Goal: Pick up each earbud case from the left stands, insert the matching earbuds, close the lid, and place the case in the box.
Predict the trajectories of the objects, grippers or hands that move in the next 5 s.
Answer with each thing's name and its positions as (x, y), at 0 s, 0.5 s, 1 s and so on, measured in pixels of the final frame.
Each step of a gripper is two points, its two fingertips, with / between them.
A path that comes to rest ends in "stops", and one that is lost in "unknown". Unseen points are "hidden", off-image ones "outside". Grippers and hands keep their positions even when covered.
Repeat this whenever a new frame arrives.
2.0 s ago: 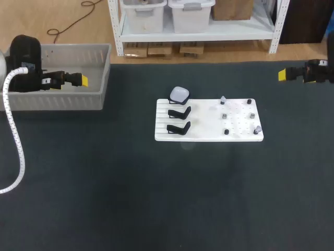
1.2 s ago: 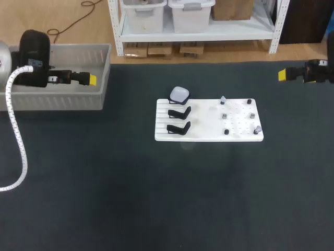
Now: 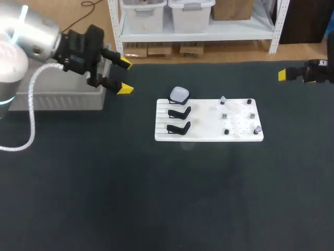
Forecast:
robot's left gripper: (130, 67)/(131, 89) (150, 80)/(147, 100) (162, 90)/(158, 107) (169, 90)/(167, 105) (174, 90)/(172, 102) (176, 92)/(174, 101) (178, 92)/(177, 101) (180, 94)/(179, 100) (179, 93)/(178, 99) (177, 88)/(176, 104) (176, 90)/(175, 102)

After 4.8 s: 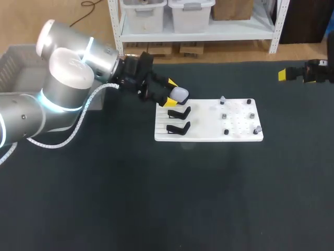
lavender earbud case: (179, 95) (179, 95) (179, 95) (178, 91) (172, 77) (165, 64) (161, 63) (165, 66) (171, 73) (172, 77) (173, 77)
robot's left gripper: (176, 88)/(175, 103) (176, 91)/(176, 102) (178, 92)/(177, 101) (178, 93)/(177, 98) (173, 77)/(173, 82) (164, 60)/(163, 66) (161, 62)/(159, 68) (163, 64)/(162, 70) (173, 72)/(172, 78) (172, 75)/(171, 81) (172, 75)/(172, 82)
robot's right gripper: (280, 78)/(303, 80) (280, 78)/(303, 80) (280, 78)/(303, 80) (280, 78)/(303, 80) (280, 78)/(303, 80) (280, 78)/(303, 80) (280, 78)/(303, 80) (277, 76)/(300, 77) (259, 89)/(281, 87) (227, 95)/(248, 90) (199, 90)/(219, 82)

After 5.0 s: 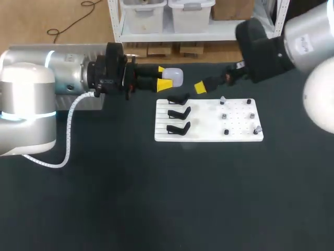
robot's right gripper: (199, 90)/(219, 82) (183, 86)/(204, 77) (177, 84)/(199, 76) (176, 82)/(198, 75) (178, 66)/(201, 59) (204, 72)/(227, 58) (228, 98)/(254, 82) (248, 125)/(276, 109) (254, 133)/(275, 120) (256, 132)/(269, 122) (256, 132)/(267, 123)

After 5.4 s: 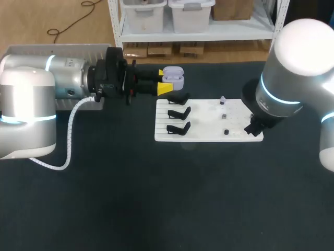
lavender earbud case: (173, 79) (173, 79) (173, 79) (173, 79) (173, 79) (173, 79) (179, 83) (181, 90) stops
lavender earbud: hidden hidden hidden (247, 97) (234, 92) (223, 84) hidden hidden (217, 84) (207, 83) (195, 82)
robot's left gripper: (173, 79)/(172, 85) (173, 79)/(172, 85) (173, 79)/(172, 85) (173, 79)/(172, 85) (173, 79)/(172, 85) (173, 79)/(172, 85) (179, 82)/(178, 88) (180, 91)/(180, 97) stops
robot's right gripper: (257, 132)/(267, 124) (258, 132)/(266, 126) (256, 126)/(261, 123) (253, 113)/(258, 110) (229, 95)/(235, 93) (223, 86)/(230, 84) (222, 84)/(229, 85) (219, 86)/(226, 87) (216, 85)/(223, 86) (201, 85)/(207, 85) (193, 82)/(199, 82)

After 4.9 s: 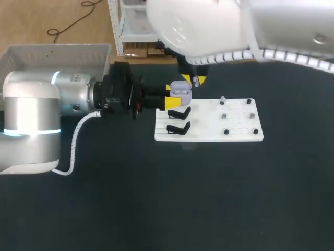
lavender earbud: (196, 81) (189, 84) (187, 86) (186, 87) (185, 88) (186, 90) stops
robot's right gripper: (195, 82)/(201, 83) (188, 84)/(194, 84) (187, 86)/(193, 86) (186, 87)/(193, 87) (184, 88)/(190, 88) (186, 91)/(192, 91) (178, 78)/(199, 81) (188, 64)/(226, 70) (218, 68)/(248, 76) (224, 80)/(244, 83) (225, 93)/(241, 96)

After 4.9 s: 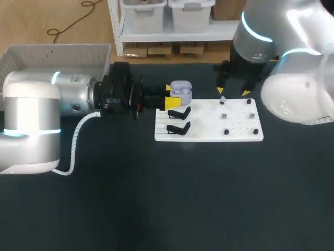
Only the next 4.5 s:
lavender earbud: (223, 99) (223, 99) (223, 99) (223, 99) (223, 99) (223, 99) (223, 99) (223, 99) (225, 83) (227, 66)
robot's right gripper: (222, 91)/(243, 93) (223, 93)/(237, 99) (218, 95)/(230, 101) (219, 98)/(229, 105) (220, 97)/(229, 103) (221, 99)/(228, 103) (221, 100)/(227, 104) (221, 101)/(226, 103) (223, 90)/(227, 93) (227, 66)/(232, 70)

